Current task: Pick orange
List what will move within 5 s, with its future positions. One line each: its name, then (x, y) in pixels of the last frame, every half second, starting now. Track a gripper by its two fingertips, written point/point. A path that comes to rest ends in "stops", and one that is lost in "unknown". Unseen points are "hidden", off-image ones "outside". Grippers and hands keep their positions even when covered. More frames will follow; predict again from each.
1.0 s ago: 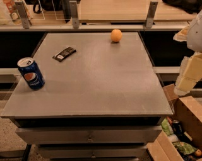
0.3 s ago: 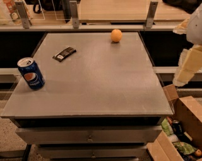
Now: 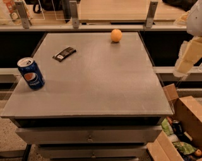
robot gripper: (178, 75)/(175, 23) (175, 61)/(175, 10) (166, 50)/(165, 4) (155, 48)/(156, 7) (146, 48)/(150, 10) (142, 46)/(149, 10) (141, 45)/(149, 10) (139, 45)/(147, 10) (133, 43)/(144, 10) (127, 42)/(142, 12) (122, 43)/(137, 16)

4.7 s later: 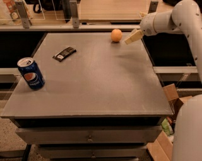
orange: (116, 36) (116, 36) (116, 36) (116, 36) (116, 36) (116, 36) (115, 36) (114, 37) (114, 36) (115, 35) (118, 30)
robot gripper: (126, 42)/(140, 14) (119, 43)/(135, 17) (115, 44)/(131, 20) (113, 45)/(127, 22) (112, 45)/(125, 24) (111, 44)/(123, 26) (111, 40)/(117, 30) (111, 40)/(117, 30) (111, 39)/(117, 30) (112, 38)/(117, 28) (115, 34)/(120, 23)

